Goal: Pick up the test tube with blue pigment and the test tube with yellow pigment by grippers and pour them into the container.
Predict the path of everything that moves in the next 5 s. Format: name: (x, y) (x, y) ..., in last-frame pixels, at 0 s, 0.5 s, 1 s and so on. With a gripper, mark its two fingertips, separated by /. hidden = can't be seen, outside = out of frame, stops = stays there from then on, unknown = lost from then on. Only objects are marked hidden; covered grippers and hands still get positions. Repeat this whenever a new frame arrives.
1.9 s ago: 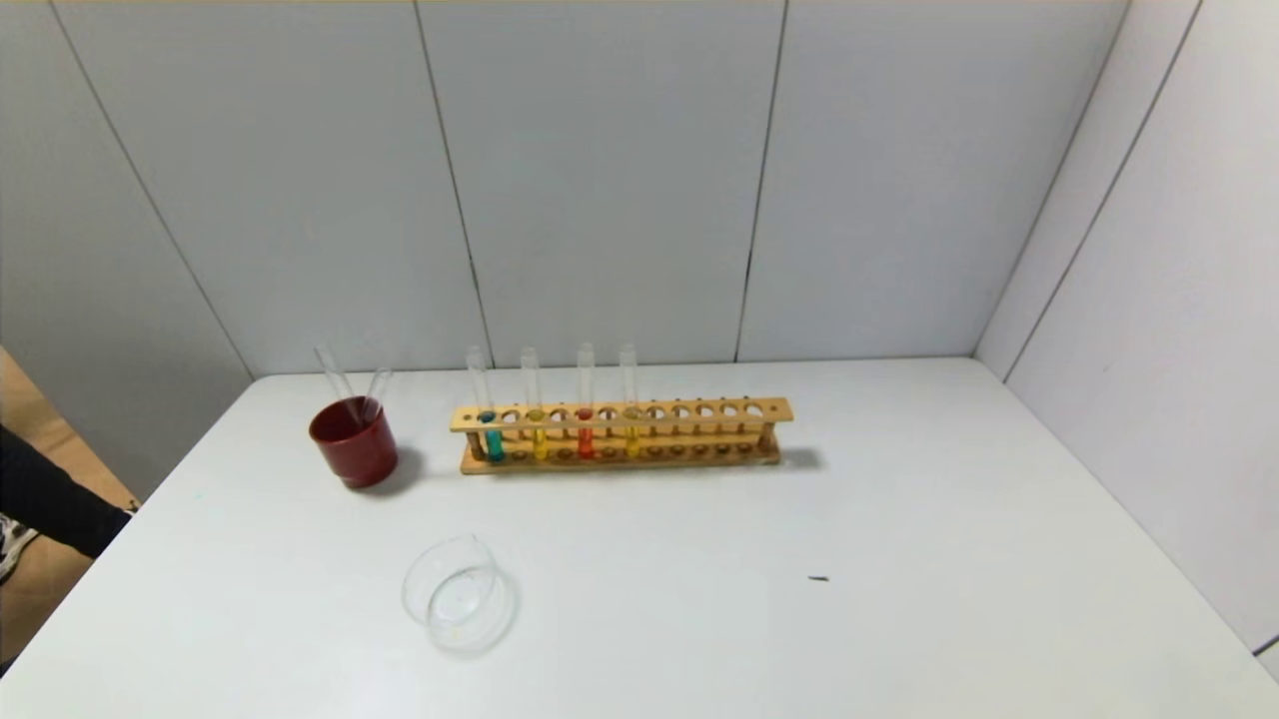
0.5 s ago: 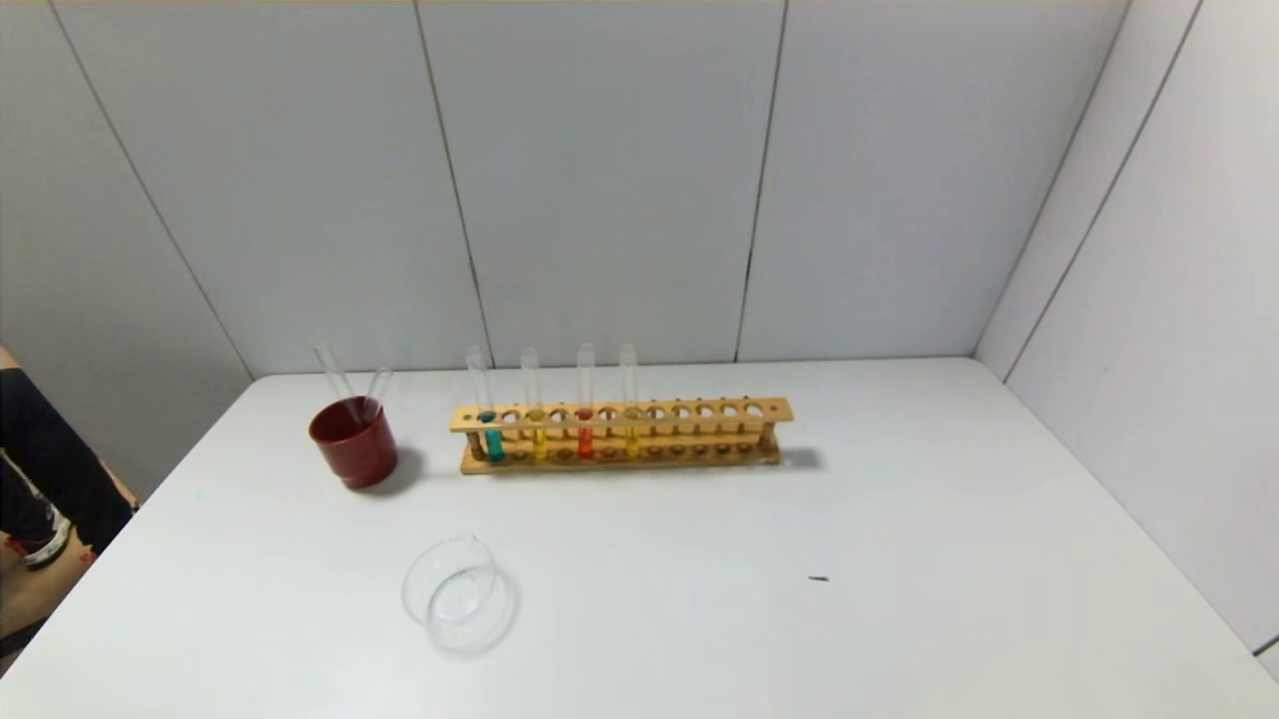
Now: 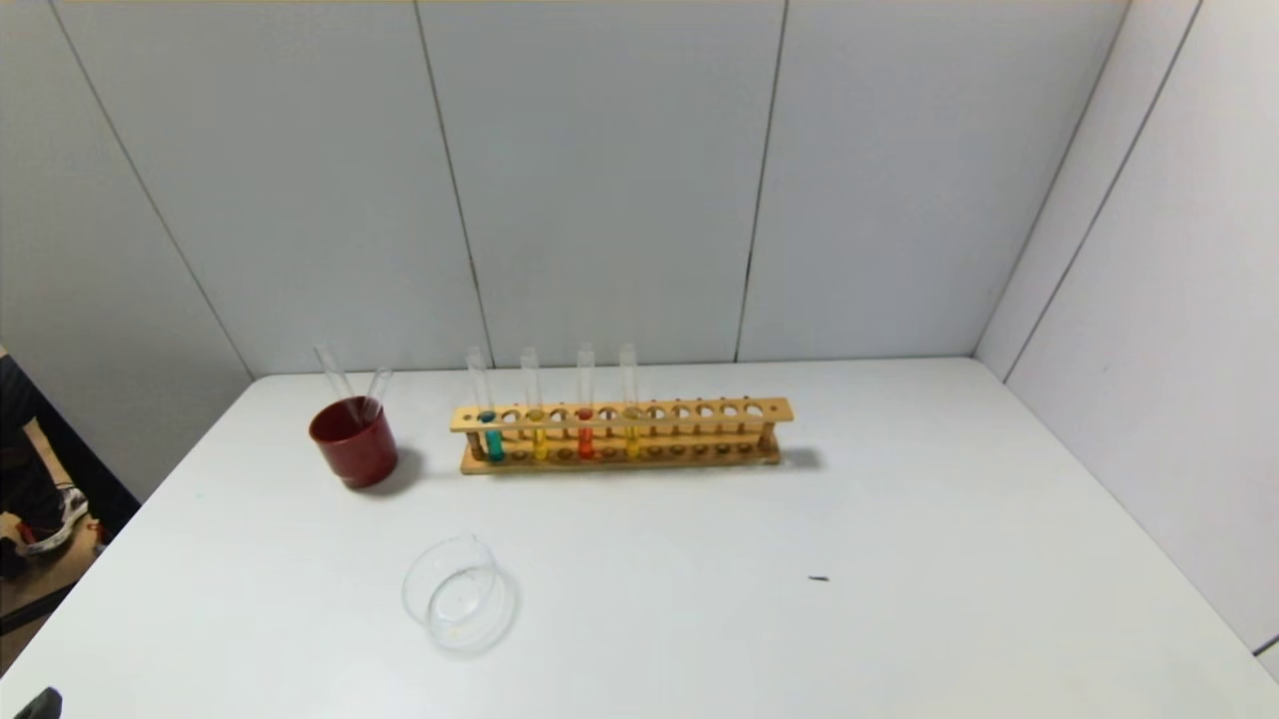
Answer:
robot's left gripper: outside/(53, 681) (55, 462)/(189, 489) (210, 393)/(325, 415) (318, 372)/(419, 390) (374, 371)/(464, 386) (403, 380)/(487, 392) (421, 379)/(501, 390) (436, 370)/(515, 380) (442, 367)/(520, 376) (447, 366)/(521, 375) (472, 372)/(496, 375)

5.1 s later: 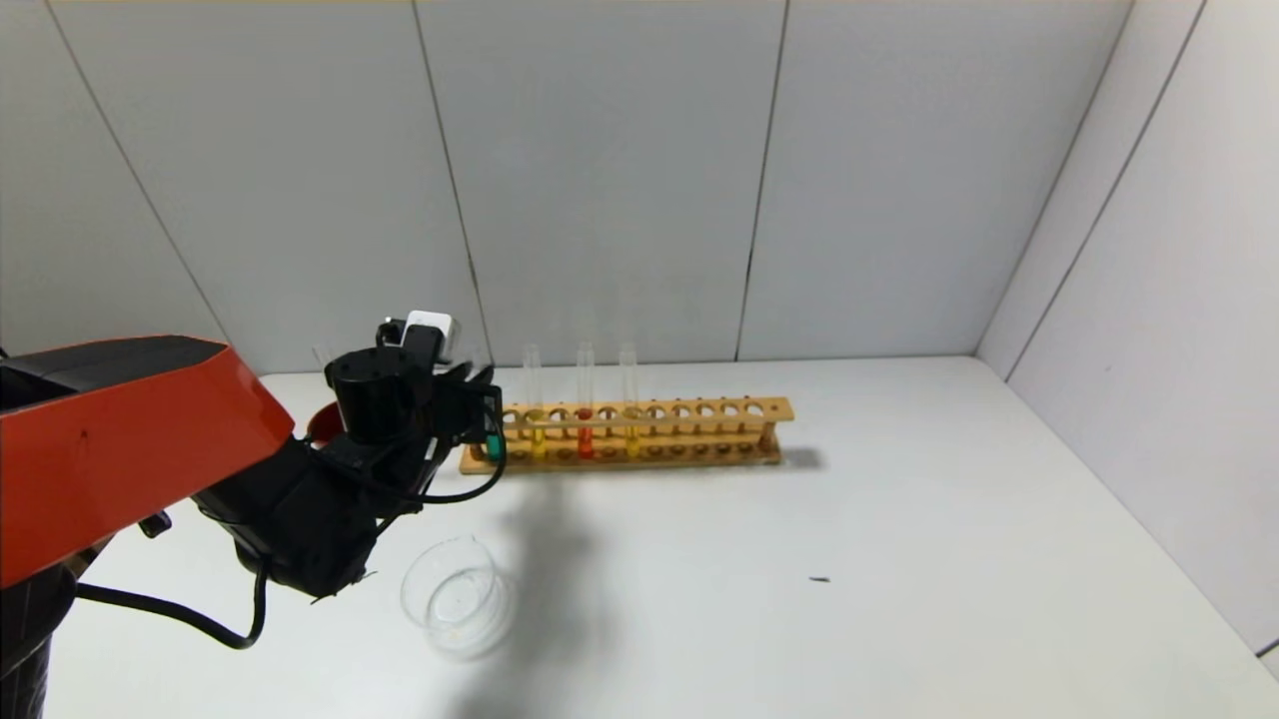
test tube with blue pigment: (486, 405) (486, 405) (483, 399) (476, 382) (465, 354) (448, 332) (414, 350) (367, 402) (339, 469) (312, 537) (316, 572)
robot's left gripper: (477, 371)/(490, 373) (478, 373)/(490, 375) (474, 366)/(485, 367) (464, 341)/(476, 342) (457, 313)/(469, 314) (444, 279)/(457, 280) (412, 290)/(426, 291) (370, 350)/(386, 354) (356, 415)/(371, 423) (351, 483)/(364, 492) (374, 526)/(386, 538)

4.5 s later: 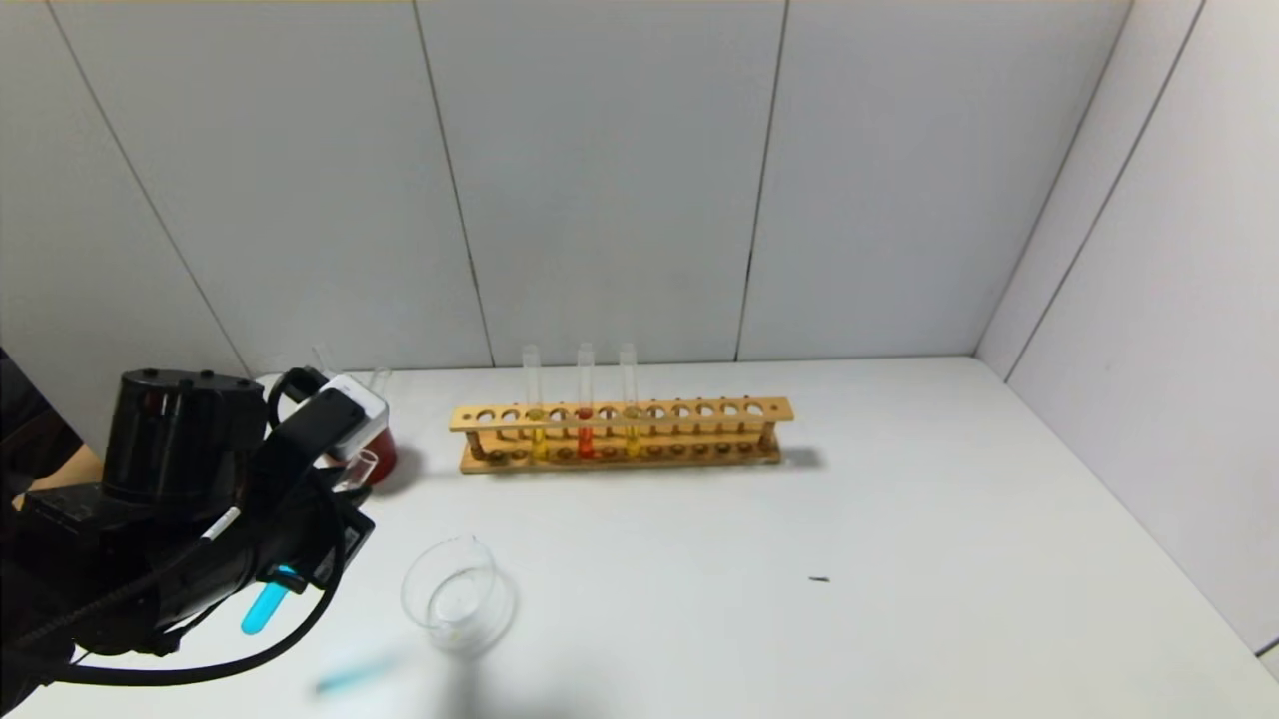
test tube with blue pigment: (310, 541) (316, 574) (323, 607) (327, 632) (324, 638) (327, 630) (334, 625) (333, 621) (326, 623) (325, 614) (324, 605)
robot's left gripper: (351, 487)/(364, 496) (375, 530)/(386, 542) (384, 561)/(393, 574) (384, 585)/(393, 599) (373, 603)/(380, 618) (387, 589)/(395, 602) (391, 582)/(398, 595) stops

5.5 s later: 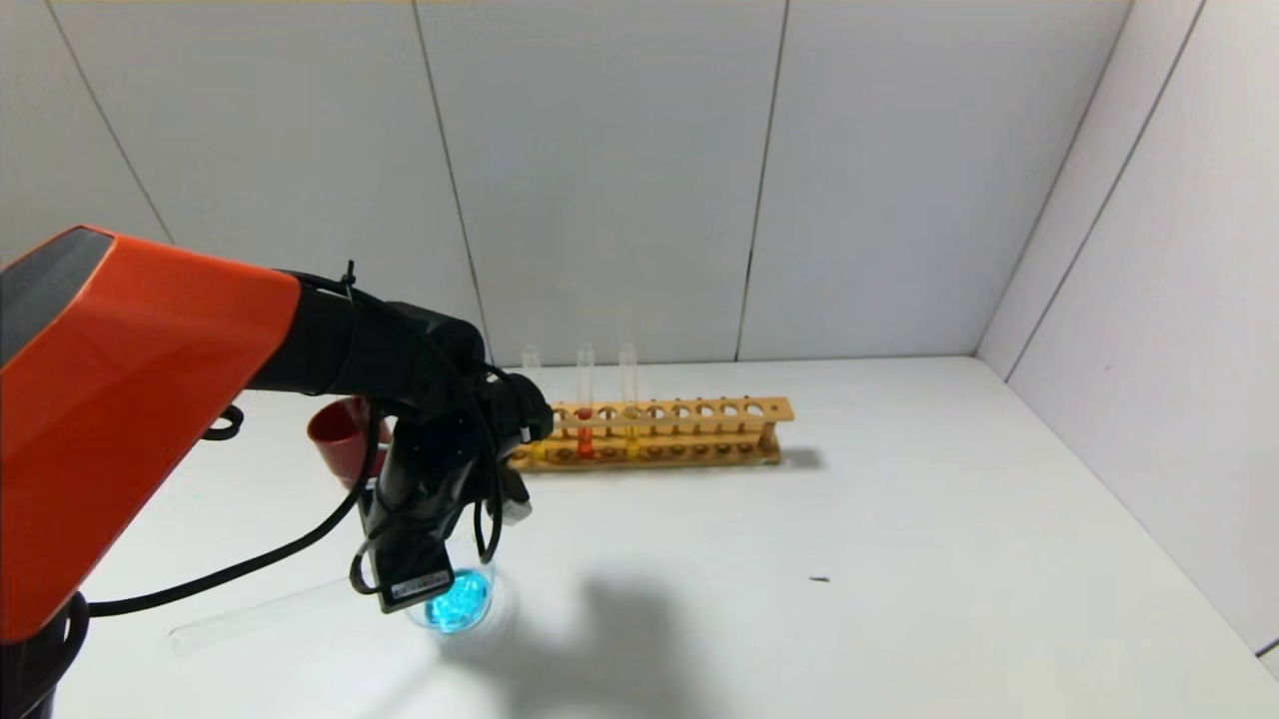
test tube with blue pigment: (324, 597) (337, 599) (339, 598) (338, 596) (333, 594) (319, 588) (313, 579) (328, 581) (333, 549) (328, 485) (323, 421)
robot's left gripper: (390, 572)/(394, 587) (404, 582)/(407, 597) (409, 583)/(412, 598) (405, 580)/(408, 595) (396, 582)/(398, 598) (380, 589)/(382, 606) (368, 588)/(368, 605) (382, 583)/(384, 599) (414, 549)/(422, 563) (433, 499)/(445, 509) (363, 368)/(378, 372)

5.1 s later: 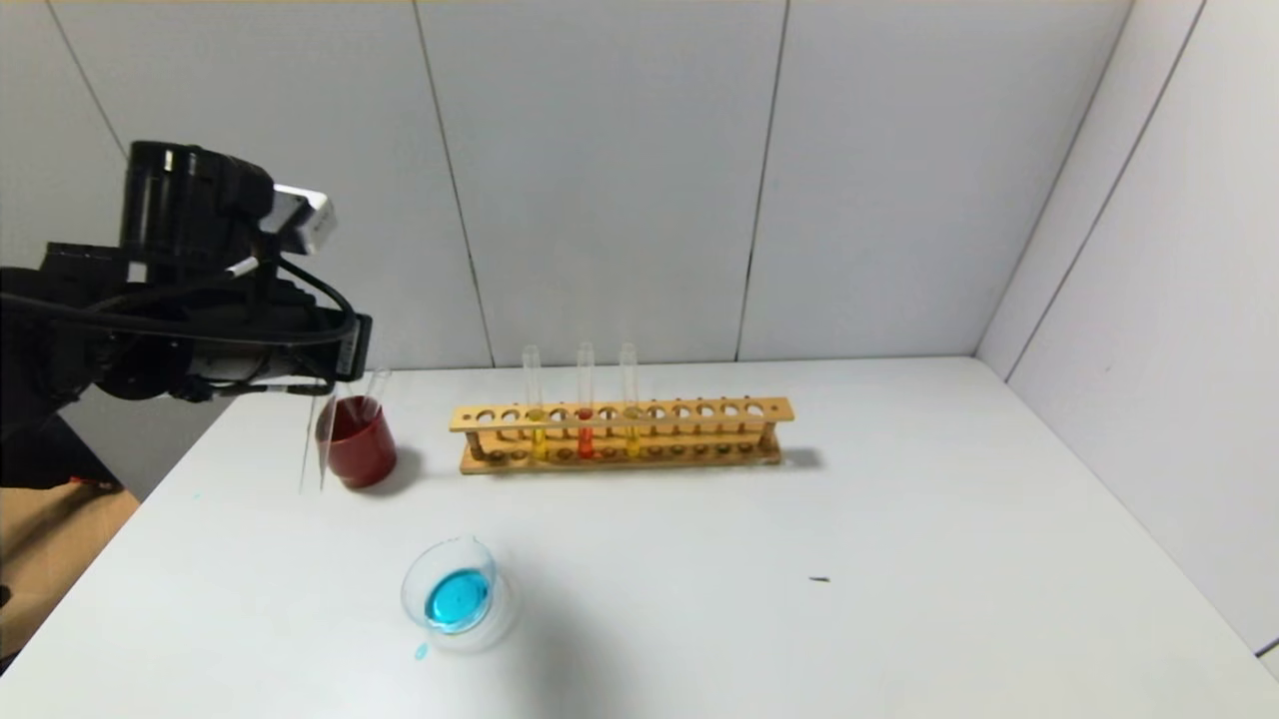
test tube with blue pigment: (322, 403) (267, 353) (274, 357) (295, 370) (310, 387) (320, 404) (325, 409) stops
robot's left gripper: (333, 330)/(349, 332) (256, 288)/(273, 288) (254, 294)/(269, 291) (269, 322)/(282, 318) (277, 325)/(291, 322) (291, 334)/(304, 331) (300, 346)/(323, 340) (271, 349)/(349, 329) (248, 314)/(343, 294) (290, 312)/(395, 304) (358, 367)/(464, 372)

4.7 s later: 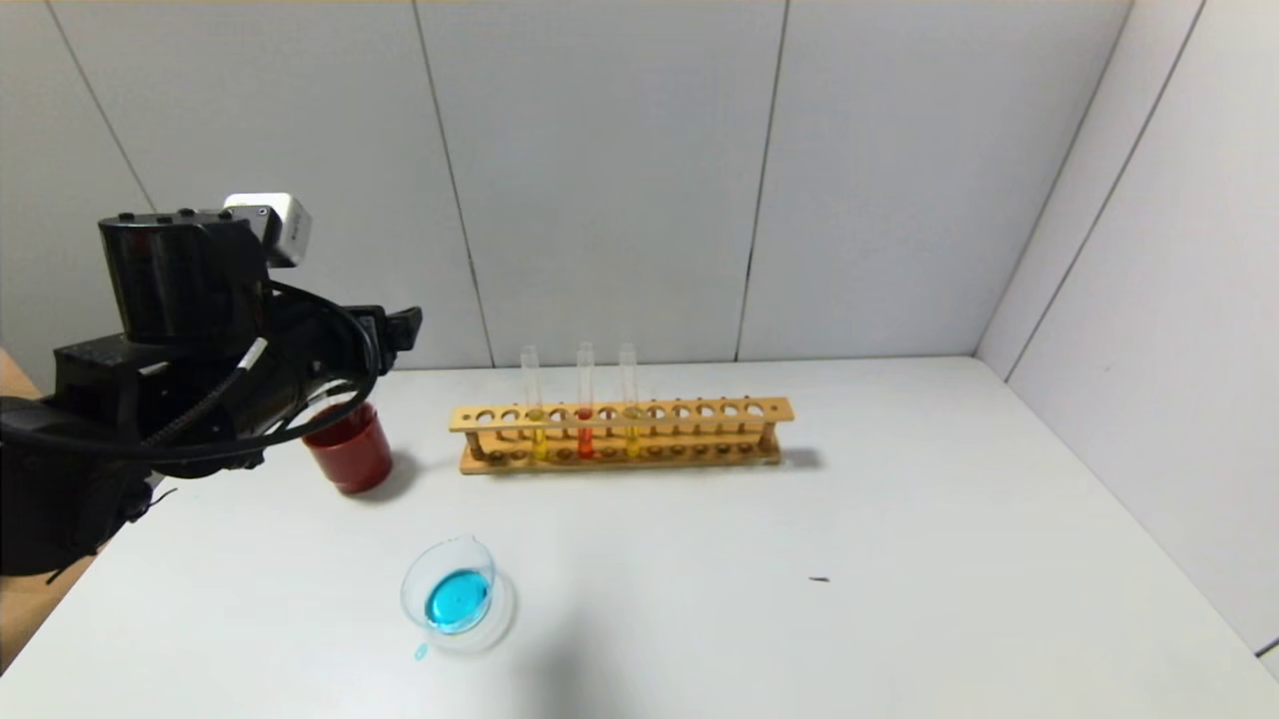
test tube with yellow pigment: (534, 405) (534, 405) (534, 405) (534, 405) (534, 405) (534, 405) (534, 405) (534, 405) (535, 405) (532, 394) (530, 368)
robot's left gripper: (309, 321)/(416, 317) (374, 385)/(479, 394) (424, 385)/(521, 392) (474, 375)/(561, 379) (490, 371)/(573, 374) (488, 365)/(569, 366) (487, 366)/(567, 367) (499, 373)/(558, 374) (524, 377)/(536, 377) (520, 369)/(533, 370) (523, 345)/(536, 345)

